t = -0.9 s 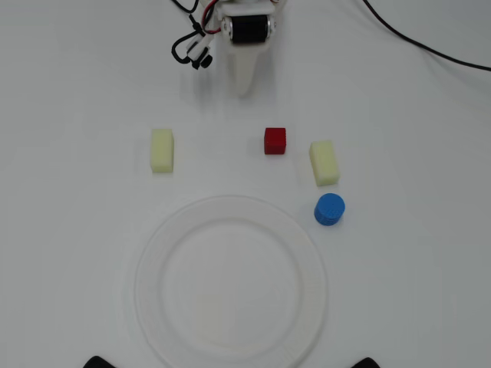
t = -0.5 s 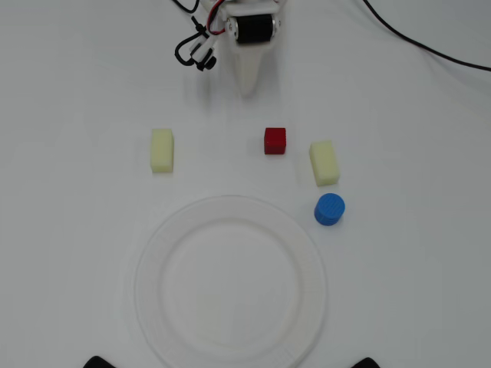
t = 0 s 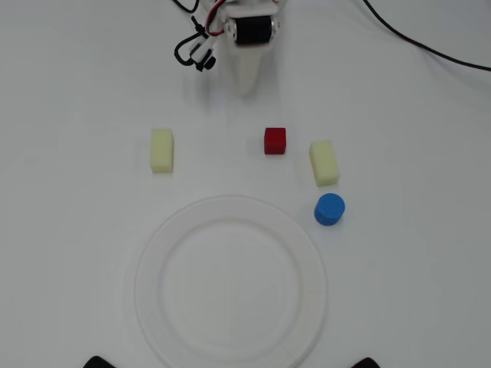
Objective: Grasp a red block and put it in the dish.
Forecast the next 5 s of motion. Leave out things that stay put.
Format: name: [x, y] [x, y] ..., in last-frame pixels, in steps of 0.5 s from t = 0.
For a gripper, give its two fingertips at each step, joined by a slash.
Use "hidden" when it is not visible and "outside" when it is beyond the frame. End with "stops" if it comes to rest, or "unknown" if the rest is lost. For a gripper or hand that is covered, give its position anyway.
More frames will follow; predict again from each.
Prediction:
red block: [275, 141] [275, 141] [275, 141] [275, 141] [275, 141] [272, 134] [264, 138] [253, 181] [252, 213] [259, 231] [266, 249]
white robot gripper: [245, 95]/[244, 91] [244, 82]/[242, 78] [271, 125]/[262, 104] [286, 153]/[273, 121] [282, 158]/[271, 126] [275, 148]/[270, 127] [268, 147]/[259, 131] [257, 191]/[246, 173] [252, 220]/[241, 198] [251, 231]/[242, 206] [250, 241]/[242, 214]

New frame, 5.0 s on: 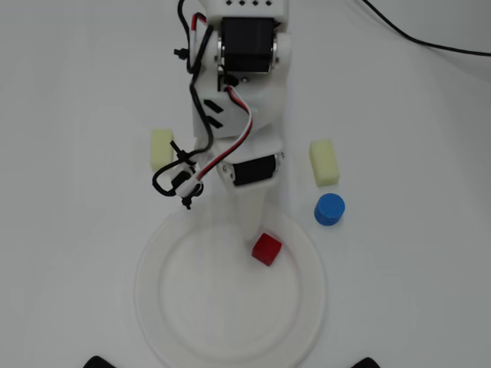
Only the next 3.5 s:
white robot gripper: [250, 241]/[242, 214] [251, 161]/[238, 138] [250, 96]/[235, 78] [245, 95]/[235, 82] [239, 94]/[235, 87] stops

